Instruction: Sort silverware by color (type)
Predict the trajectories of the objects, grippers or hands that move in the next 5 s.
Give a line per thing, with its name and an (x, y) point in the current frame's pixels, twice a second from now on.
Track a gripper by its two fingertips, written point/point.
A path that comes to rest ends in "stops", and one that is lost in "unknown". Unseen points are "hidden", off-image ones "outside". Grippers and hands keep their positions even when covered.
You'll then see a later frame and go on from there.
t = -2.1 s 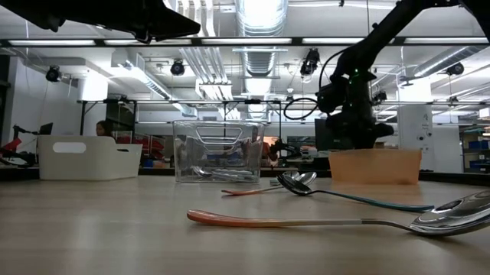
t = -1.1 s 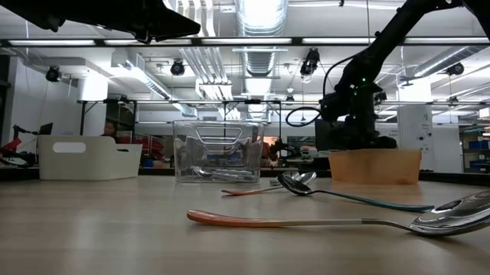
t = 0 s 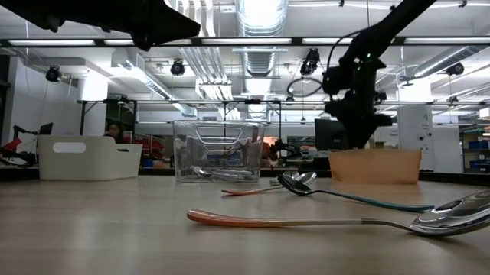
robot's left gripper: (198, 30)/(199, 28) (200, 40)/(201, 35) (223, 52)/(224, 48) (241, 84)/(244, 82) (252, 109)/(255, 109) (258, 141)/(262, 142) (264, 163)/(270, 165) (255, 180)/(269, 189) (258, 182)/(272, 190) (264, 184)/(279, 192) (270, 190)/(281, 194)
robot's right gripper: (353, 150)/(359, 151) (335, 101)/(340, 105) (321, 56)/(323, 63) (319, 37)/(319, 46) (332, 43)/(331, 53) (329, 76)/(329, 83) (329, 78)/(328, 84) stops

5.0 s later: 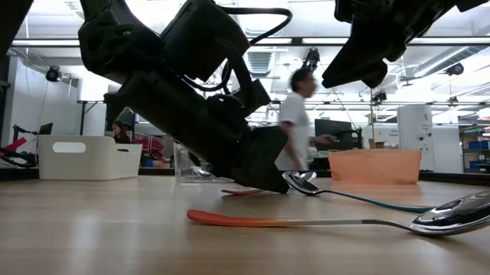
red-handled spoon: (269, 187) (268, 178) (267, 170) (262, 152) (243, 105) (217, 103) (216, 181) stops
robot's left gripper: (270, 190)/(281, 194) (273, 192)/(276, 193) (274, 183)/(274, 183) (268, 152)/(268, 152) (247, 100)/(247, 100) (215, 68)/(215, 68) (196, 61)/(196, 61) (177, 103)/(177, 103) (196, 152)/(197, 152) (200, 171)/(208, 179) (202, 186)/(209, 191)
robot's right gripper: (325, 78)/(325, 84) (324, 77)/(324, 83) (323, 76)/(323, 82) (323, 75)/(322, 81) (321, 70)/(320, 76) (319, 68)/(319, 74) (318, 69)/(318, 74) (309, 67)/(310, 73) (308, 74)/(309, 78) (305, 78)/(307, 82) (305, 79)/(306, 82)

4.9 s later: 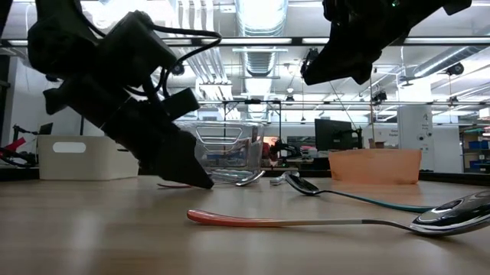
red-handled spoon: (214, 183) (217, 184) (217, 184) (217, 184) (220, 183) (215, 166) (197, 119) (179, 73) (155, 83) (130, 93) (106, 103)
robot's left gripper: (201, 183)/(209, 189) (204, 182)/(210, 185) (221, 178)/(230, 179) (231, 185)/(240, 187) (234, 188)/(234, 188) (237, 168)/(237, 168) (233, 118)/(233, 118) (199, 72)/(199, 72) (154, 76)/(154, 76) (125, 99)/(125, 99) (113, 109)/(113, 109)
robot's right gripper: (305, 79)/(306, 82) (305, 79)/(306, 82) (305, 79)/(306, 82) (305, 79)/(306, 82) (305, 80)/(306, 82) (305, 80)/(306, 82) (305, 79)/(306, 82) (305, 79)/(306, 81) (294, 86)/(295, 87) (283, 76)/(283, 77) (288, 80)/(289, 80)

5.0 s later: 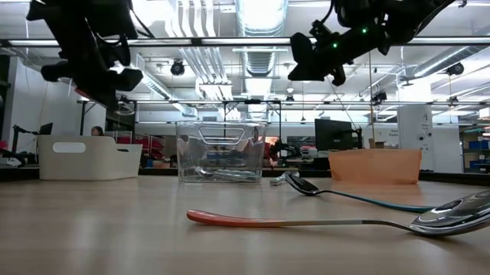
red-handled spoon: (106, 103) (104, 114) (102, 125) (100, 134) (96, 137) (92, 138) (88, 128) (84, 136) (84, 145) (86, 150) hidden
robot's left gripper: (113, 109)/(113, 109) (108, 117)/(108, 117) (106, 125)/(106, 125) (100, 139)/(100, 139) (96, 145)/(96, 145) (94, 148)/(94, 148) (98, 136)/(98, 136) (88, 143)/(88, 143) (88, 149)/(88, 149) (87, 155)/(87, 155) (86, 156)/(88, 157)
robot's right gripper: (288, 80)/(289, 80) (285, 66)/(286, 67) (283, 93)/(284, 93) (276, 97)/(277, 97) (277, 96)/(277, 96) (277, 93)/(278, 93) (289, 94)/(290, 94) (291, 99)/(291, 99) stops

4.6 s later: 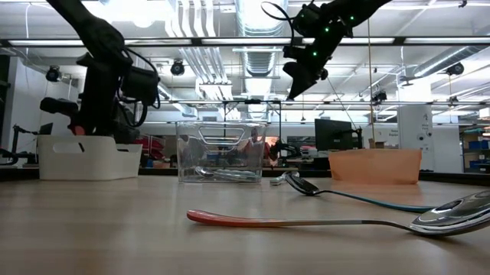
robot's left gripper: (87, 155)/(88, 156) (86, 156)/(88, 157) (113, 137)/(114, 138) (143, 99)/(144, 100) (155, 64)/(156, 64) (176, 9)/(175, 9) outside outside outside stops
robot's right gripper: (290, 99)/(291, 99) (290, 99)/(291, 99) (296, 104)/(297, 104) (283, 96)/(283, 96) (277, 81)/(278, 82) (281, 73)/(282, 74) (305, 117)/(307, 118) (339, 161)/(341, 162) (329, 164)/(343, 166) (333, 188)/(347, 187) (319, 189)/(330, 189)

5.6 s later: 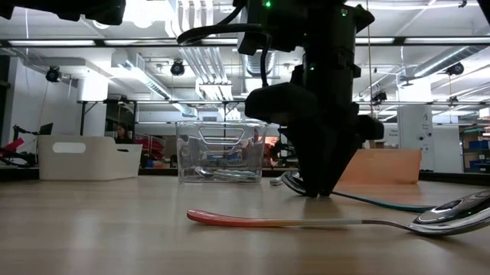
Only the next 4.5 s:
teal-handled spoon: (355, 196) (355, 196) (347, 187) (306, 145) (275, 105) (290, 91) (309, 96) (315, 102) (328, 111) (342, 117)
robot's left gripper: outside outside outside (130, 0)/outside outside outside outside outside outside outside
robot's right gripper: (321, 209)/(330, 208) (333, 236)/(339, 234) (326, 214)/(326, 213) (282, 147)/(282, 147) (255, 103)/(255, 103) (271, 91)/(271, 91) (293, 100)/(293, 100) (305, 106)/(305, 106) (313, 114)/(313, 114) (337, 122)/(337, 122)

